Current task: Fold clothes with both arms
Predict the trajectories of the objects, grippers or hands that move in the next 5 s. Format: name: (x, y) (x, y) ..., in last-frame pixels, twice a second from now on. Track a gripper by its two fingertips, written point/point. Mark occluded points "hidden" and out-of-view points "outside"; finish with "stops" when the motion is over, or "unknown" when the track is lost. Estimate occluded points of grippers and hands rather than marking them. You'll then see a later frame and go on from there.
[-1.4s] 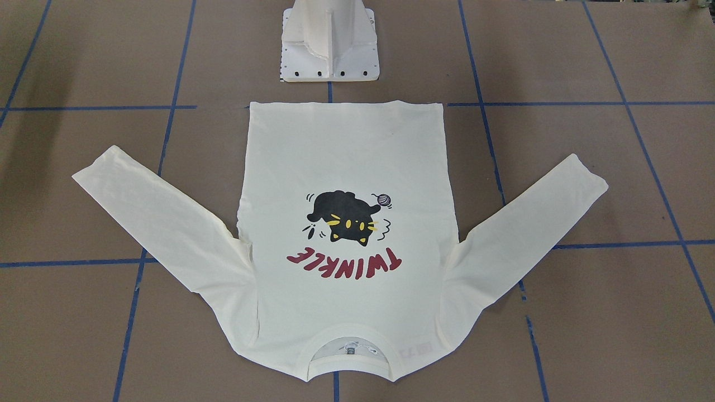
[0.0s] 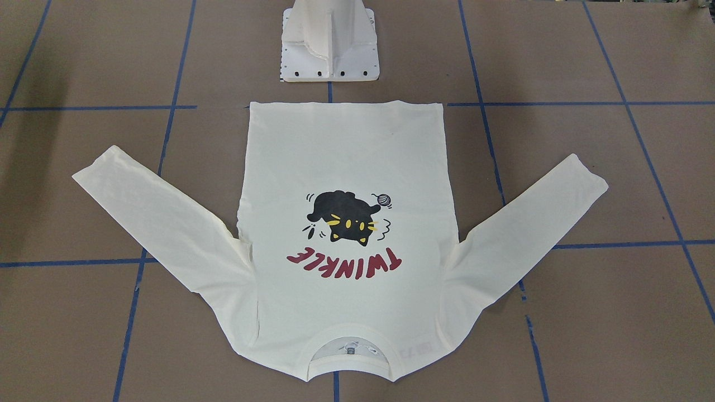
white long-sleeved cat shirt: (344, 238) (344, 238) (344, 238) (344, 238) (344, 238) (344, 238) (344, 238) (344, 238) (349, 238) (355, 239) (360, 240)
robot's right gripper: outside outside (58, 160)/(25, 164) (75, 168)/(51, 171) (84, 170)/(61, 172) (91, 176)/(70, 178) (89, 179)/(77, 180) (85, 178)/(84, 178) (100, 169)/(100, 169) (166, 182)/(166, 182) (267, 183)/(267, 183)

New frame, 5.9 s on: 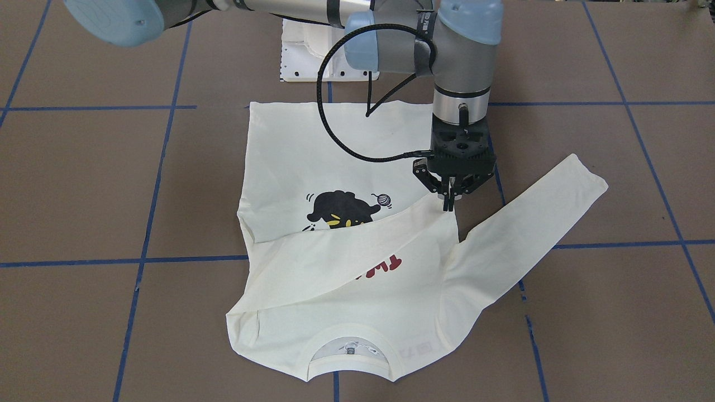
robot's left gripper: outside outside outside (678, 151)/(633, 122) (640, 156)/(599, 132) (626, 158)/(587, 137) (605, 167)/(571, 150) (591, 167)/(564, 152) (585, 166)/(563, 154) (576, 164)/(576, 164) (572, 170)/(571, 170)
robot's right gripper: (445, 210)/(444, 210) (468, 202)/(436, 199) (403, 203)/(354, 189) (281, 204)/(229, 196) (191, 191)/(138, 191) (73, 164)/(23, 174) (5, 142)/outside outside stops

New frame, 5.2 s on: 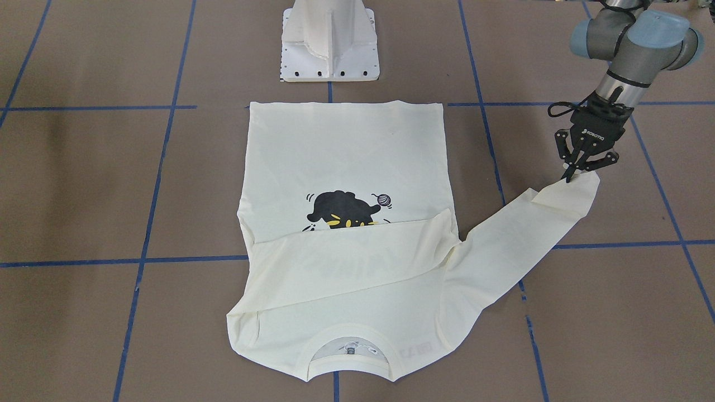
white long-sleeved cat shirt: (369, 239) (361, 239) (353, 240) stops
robot's left gripper: (565, 180)/(564, 180) (506, 197)/(505, 197) (378, 199)/(377, 198) (295, 210)/(295, 210) (272, 212)/(258, 208) (299, 193)/(260, 178) (379, 171)/(339, 149) (438, 175)/(399, 150) (484, 185)/(444, 158) (489, 186)/(449, 159) (490, 186)/(449, 160)
robot's right gripper: outside outside outside outside outside (8, 149)/outside (93, 165)/(45, 182) (203, 181)/(154, 189) (281, 206)/(234, 206) (317, 235)/(274, 231) (306, 240)/(267, 235)

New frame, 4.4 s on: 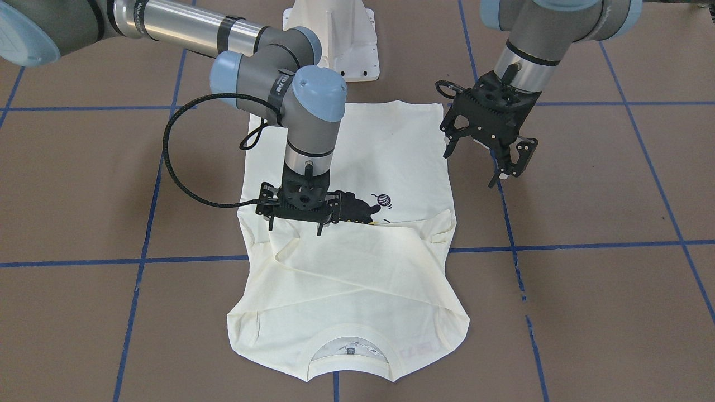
robot's left gripper: (489, 186)/(449, 159) (490, 186)/(449, 159) (490, 186)/(449, 159) (489, 185)/(449, 158) (488, 182)/(447, 155) (485, 177)/(442, 152) (471, 157)/(430, 140) (448, 131)/(413, 121) (441, 115)/(422, 113) (445, 112)/(427, 111) (446, 111)/(428, 110)
robot's right gripper: (314, 230)/(270, 226) (311, 240)/(271, 236) (299, 238)/(261, 234) (280, 235)/(242, 232) (245, 225)/(207, 226) (240, 208)/(197, 211) (253, 154)/(209, 153) (274, 104)/(239, 101) (268, 92)/(237, 91) stops

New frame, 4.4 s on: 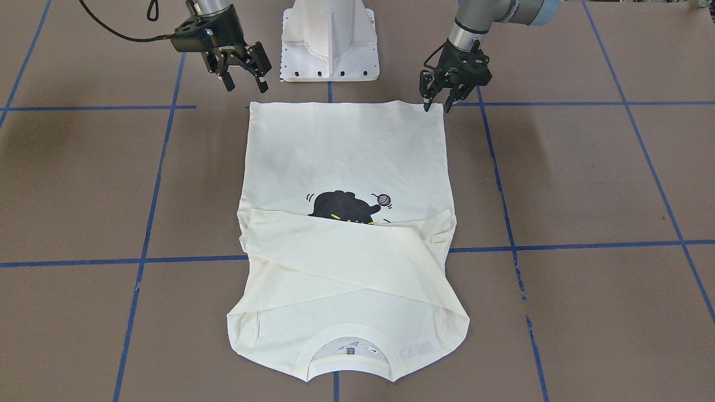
robot's left gripper: (444, 112)/(426, 111) (446, 111)/(428, 110) (443, 111)/(428, 110) (435, 110)/(435, 110) (432, 107)/(432, 107) (429, 102)/(428, 102) stops
robot's right gripper: (265, 93)/(234, 91) (264, 93)/(234, 91) (263, 94)/(233, 92) (263, 94)/(232, 92) (261, 95)/(233, 93) (260, 103)/(236, 100) (260, 104)/(241, 102) (263, 106)/(246, 104) (260, 109)/(246, 108) (259, 110)/(246, 109) (259, 109)/(258, 109)

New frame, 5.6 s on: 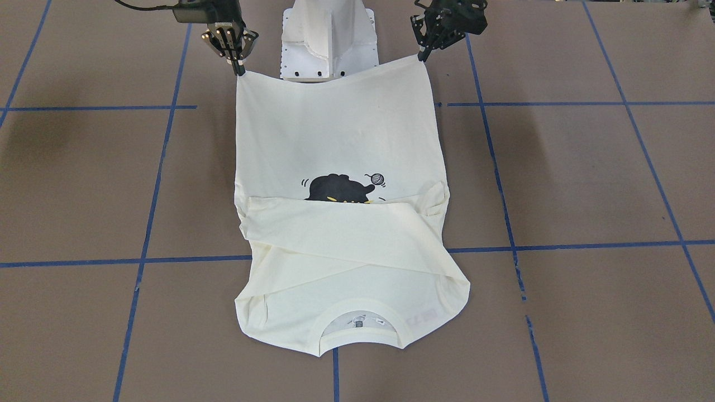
white long-sleeved cat shirt: (344, 210) (347, 212) (350, 215) (353, 217) (356, 219) (356, 221) stops
robot's left gripper: (421, 63)/(421, 63) (428, 10)/(428, 10) (445, 80)/(444, 80) (466, 157)/(465, 157) (466, 219)/(466, 219) (469, 256)/(468, 256) (474, 255)/(460, 252) (501, 204)/(460, 190) (483, 168)/(450, 157) (454, 165)/(426, 158) (442, 164)/(434, 162)
robot's right gripper: (244, 82)/(244, 82) (226, 40)/(225, 40) (239, 84)/(238, 84) (231, 161)/(231, 161) (247, 235)/(247, 234) (248, 263)/(247, 263) (247, 269)/(240, 266) (251, 260)/(216, 252) (249, 253)/(207, 245) (245, 249)/(203, 241) (245, 248)/(203, 240)

